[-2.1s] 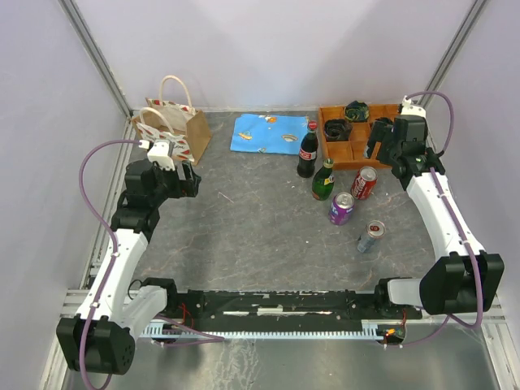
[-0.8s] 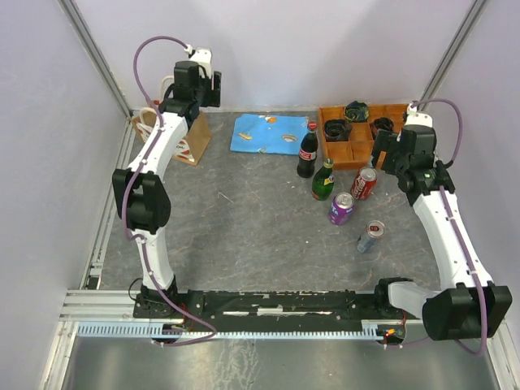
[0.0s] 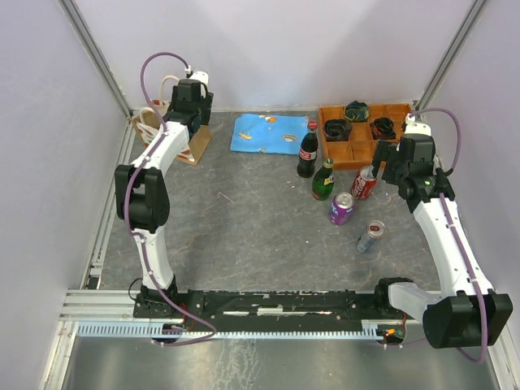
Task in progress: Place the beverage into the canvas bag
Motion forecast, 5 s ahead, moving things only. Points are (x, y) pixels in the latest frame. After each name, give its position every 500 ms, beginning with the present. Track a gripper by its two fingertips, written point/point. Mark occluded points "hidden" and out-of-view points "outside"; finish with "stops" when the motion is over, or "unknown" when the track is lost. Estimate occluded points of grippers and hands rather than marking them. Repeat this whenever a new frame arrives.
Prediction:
canvas bag: (172, 131) (180, 134) (193, 140) (254, 179) (266, 195) (274, 201) stops
robot's left gripper: (179, 111)/(199, 114) (198, 135)/(199, 135) (206, 139)/(206, 139) (257, 191)/(257, 191) (269, 214)/(269, 214) (279, 216)/(279, 216) (282, 223)/(282, 223) (277, 214)/(285, 239) (270, 156)/(289, 180) (218, 137)/(243, 144) (208, 146)/(232, 149)
robot's right gripper: (375, 168)/(406, 173) (376, 169)/(406, 175) (376, 170)/(407, 176) (374, 174)/(404, 179) (377, 181)/(408, 187) (378, 186)/(409, 192) (377, 187)/(408, 193) (376, 188)/(407, 194) (374, 175)/(404, 181) (337, 125)/(363, 123) (313, 127)/(338, 121)

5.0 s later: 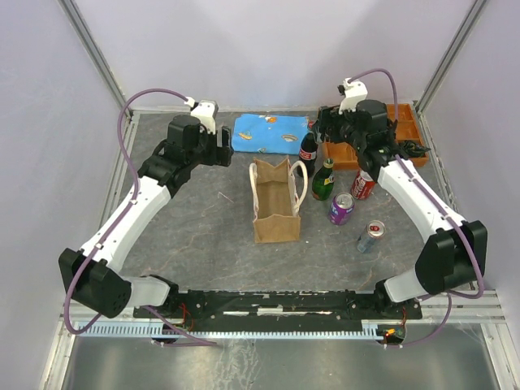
cola glass bottle: (308, 152) (308, 152) (308, 152) (308, 151) (308, 151) (308, 142) (305, 127) (289, 128) (275, 144) (275, 163) (274, 163)
robot's left gripper: (208, 146)/(233, 150) (213, 148)/(236, 151) (214, 149)/(237, 152) (215, 150)/(238, 153) (217, 150)/(239, 154) (217, 149)/(240, 152) (218, 150)/(241, 153) (220, 151)/(242, 154) (221, 151)/(243, 155) (222, 152)/(244, 155) (230, 181)/(247, 183)
robot's right gripper: (312, 127)/(336, 121) (298, 135)/(320, 129) (297, 134)/(317, 128) (297, 135)/(313, 131) (301, 132)/(311, 129) (303, 129)/(313, 126) (299, 104)/(310, 100) (269, 97)/(280, 91) (252, 122)/(262, 113) (260, 142)/(269, 134) (259, 140)/(268, 132)

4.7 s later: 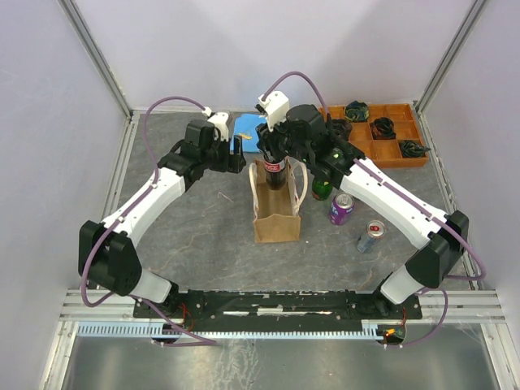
cola glass bottle: (275, 164) (273, 163) (272, 164) (268, 165) (264, 168) (264, 172) stops
robot's left gripper: (226, 159)/(245, 162) (236, 189)/(252, 190) (248, 191)/(257, 190) (252, 192)/(256, 191) (254, 191)/(255, 191) (257, 191)/(257, 191) (259, 189)/(259, 189) (259, 188)/(259, 188) (259, 189)/(259, 189) (258, 189)/(260, 189) (253, 193)/(265, 191)
robot's right gripper: (259, 142)/(269, 135) (258, 141)/(268, 133) (257, 142)/(267, 135) (256, 143)/(266, 136) (252, 148)/(261, 141) (252, 154)/(261, 147) (251, 157)/(260, 150) (251, 158)/(260, 152) (252, 153)/(261, 148) stops

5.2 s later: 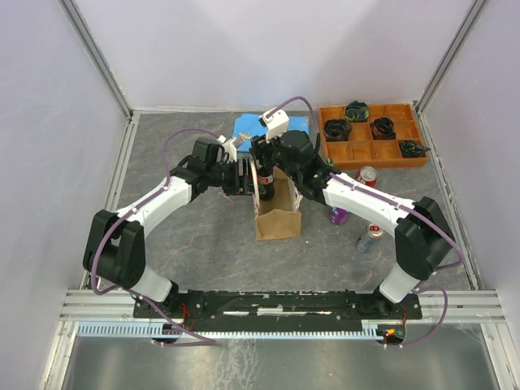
green glass bottle: (323, 181) (323, 181) (323, 181) (323, 181) (323, 181) (323, 181) (322, 166) (310, 138) (290, 145) (279, 155) (282, 176)
robot's right gripper: (251, 149)/(267, 140) (278, 98)/(300, 93) (308, 149)/(332, 144) (317, 150)/(340, 149) (314, 158)/(334, 158) (318, 163)/(331, 163) (316, 148)/(330, 147) (306, 107)/(322, 105) (276, 115)/(291, 110) (267, 128)/(282, 122) (271, 152)/(285, 147)

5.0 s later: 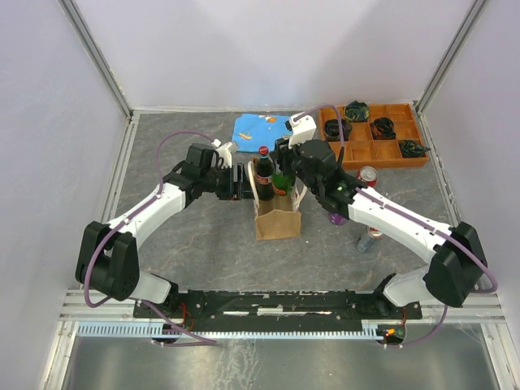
robot's right gripper: (271, 152)/(285, 147) (272, 159)/(285, 155) (273, 164)/(286, 160) (272, 165)/(285, 161) (272, 166)/(284, 162) (270, 161)/(288, 156) (269, 133)/(289, 129) (353, 83)/(377, 88) (361, 151)/(383, 154) (356, 170)/(378, 173) (357, 180)/(376, 182)

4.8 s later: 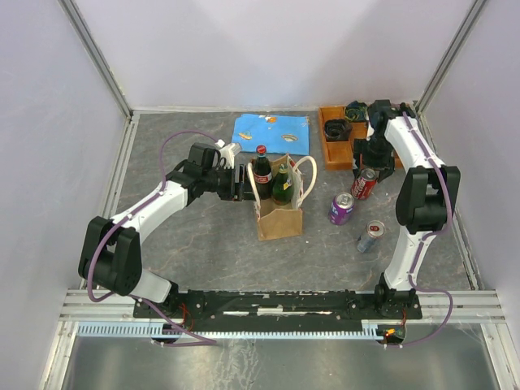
canvas bag: (279, 199) (279, 199) (279, 199) (279, 199) (279, 199) (279, 199) (279, 199) (279, 199) (278, 199) (271, 195) (269, 194)
red cola can: (364, 184) (366, 169) (366, 151) (343, 132) (311, 129) (290, 144) (281, 166) (271, 188) (268, 199) (261, 198) (259, 198)
robot's left gripper: (248, 198)/(260, 198) (248, 198)/(260, 198) (248, 197)/(260, 198) (248, 197)/(260, 198) (248, 197)/(260, 198) (246, 198)/(259, 199) (232, 190)/(246, 190) (218, 190)/(232, 188) stops
robot's right gripper: (355, 179)/(377, 182) (358, 179)/(377, 181) (361, 145)/(380, 148) (340, 125)/(358, 130) (314, 114)/(331, 121) (283, 140)/(302, 142) (271, 168)/(291, 167) (264, 184)/(282, 179) (259, 191)/(276, 183) (255, 190)/(271, 182) (254, 190)/(270, 182)

